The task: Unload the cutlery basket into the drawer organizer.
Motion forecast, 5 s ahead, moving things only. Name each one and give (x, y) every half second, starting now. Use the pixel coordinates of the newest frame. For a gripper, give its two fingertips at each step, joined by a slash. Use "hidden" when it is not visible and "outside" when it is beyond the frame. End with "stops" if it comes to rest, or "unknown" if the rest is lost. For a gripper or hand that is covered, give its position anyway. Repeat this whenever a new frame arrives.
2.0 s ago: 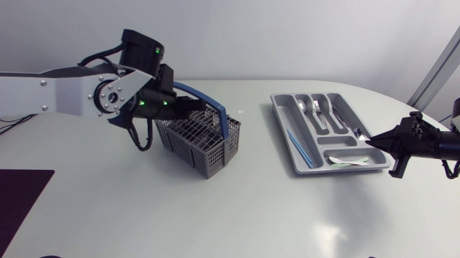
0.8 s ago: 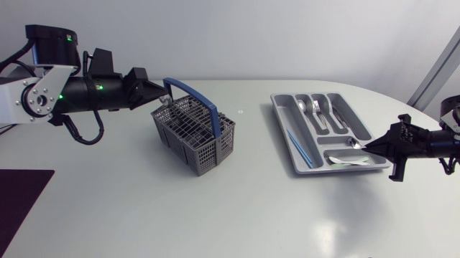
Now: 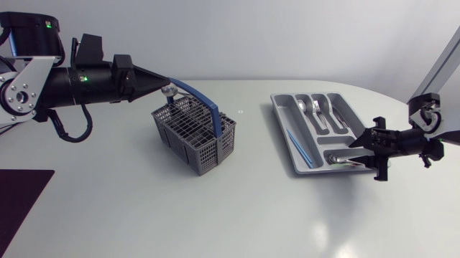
small metal spoon: (176, 92) (198, 105) (181, 108) (177, 111) (193, 117) (218, 124) (228, 127) (228, 127) (229, 127) (232, 126) (245, 119)
robot's left gripper: (172, 87)/(172, 87) (194, 100)/(194, 100) (174, 108)/(174, 108) (166, 111)/(166, 111) (194, 121)/(194, 121) (219, 121)/(219, 121) (223, 123)/(223, 123) (223, 124)/(223, 124) (223, 124)/(223, 124) (221, 125)/(225, 121) (196, 99)/(211, 95)
robot's right gripper: (348, 162)/(349, 149) (324, 146)/(334, 117) (283, 154)/(297, 119) (257, 161)/(271, 123) (239, 146)/(257, 110) (229, 142)/(243, 115) (229, 136)/(235, 124) (232, 131)/(235, 125) (233, 129)/(235, 125) (234, 127)/(234, 126) (248, 119)/(248, 119)

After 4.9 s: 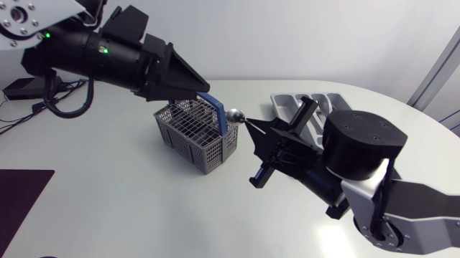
small metal spoon: (243, 120) (251, 113) (249, 117) (249, 119) (249, 120) (249, 120) (249, 121) (241, 118) (222, 135) (232, 157) (239, 163)
robot's left gripper: (197, 104)/(211, 96) (208, 114)/(223, 114) (220, 117)/(233, 129) (229, 115)/(239, 126) (238, 120)/(245, 128) (241, 131)/(245, 136) (251, 136)/(251, 137) (241, 131)/(241, 131) (221, 149)/(221, 149) (216, 178)/(216, 179) (222, 180)/(222, 181)
robot's right gripper: (246, 122)/(246, 121) (256, 112)/(257, 112) (255, 116)/(255, 116) (252, 119)/(253, 119) (252, 120)/(252, 120) (252, 120)/(252, 120) (252, 121)/(252, 121) (255, 123)/(265, 107) (276, 134)/(294, 105) (264, 155)/(275, 122) (247, 177)/(249, 152)

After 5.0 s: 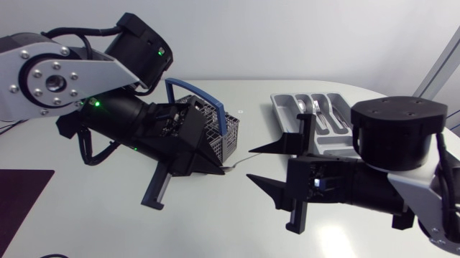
small metal spoon: (239, 163) (243, 164) (244, 169) (255, 164) (299, 149) (315, 153) (331, 156) (344, 159) stops
robot's left gripper: (222, 180)/(222, 181) (228, 180)/(228, 181) (228, 184)/(228, 184) (238, 143)/(231, 176) (214, 94)/(228, 122) (181, 85)/(200, 107) (170, 84)/(189, 104) (163, 84)/(183, 103) (162, 86)/(181, 105) (162, 89)/(181, 107) (155, 88)/(175, 106)
robot's right gripper: (247, 177)/(249, 152) (240, 176)/(241, 160) (241, 170)/(241, 168) (248, 163)/(248, 163) (307, 147)/(307, 147) (341, 152)/(341, 152) (344, 153)/(344, 153) (345, 162)/(349, 146) (347, 166)/(353, 143) (352, 161)/(357, 138) (346, 147)/(354, 122)

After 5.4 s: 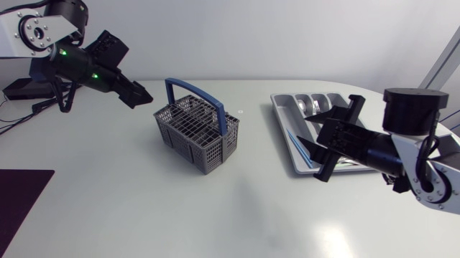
gray cutlery basket with blue handle: (197, 130) (197, 130) (197, 130) (198, 133) (202, 138) stops
robot's left gripper: (136, 92)/(154, 106) (143, 118)/(148, 121) (156, 104)/(158, 105) (164, 118)/(166, 119) (162, 134)/(164, 135) (161, 135)/(163, 137) (145, 122)/(147, 124) (131, 121)/(137, 125) (92, 99)/(119, 112) (44, 103)/(84, 116) (18, 116)/(66, 126)
robot's right gripper: (298, 138)/(306, 120) (259, 127)/(260, 126) (239, 131)/(239, 131) (240, 126)/(240, 126) (245, 123)/(245, 123) (246, 121)/(246, 121) (268, 108)/(268, 108) (285, 105)/(286, 104) (318, 110)/(348, 89) (385, 118)/(443, 99) (402, 141)/outside

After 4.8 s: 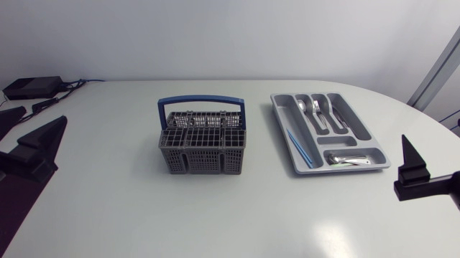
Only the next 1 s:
robot's left gripper: (31, 113)/(74, 124) (35, 134)/(79, 141) (56, 157)/(96, 159)
robot's right gripper: (398, 138)/(459, 122) (383, 149)/(438, 140) (365, 157)/(409, 155)

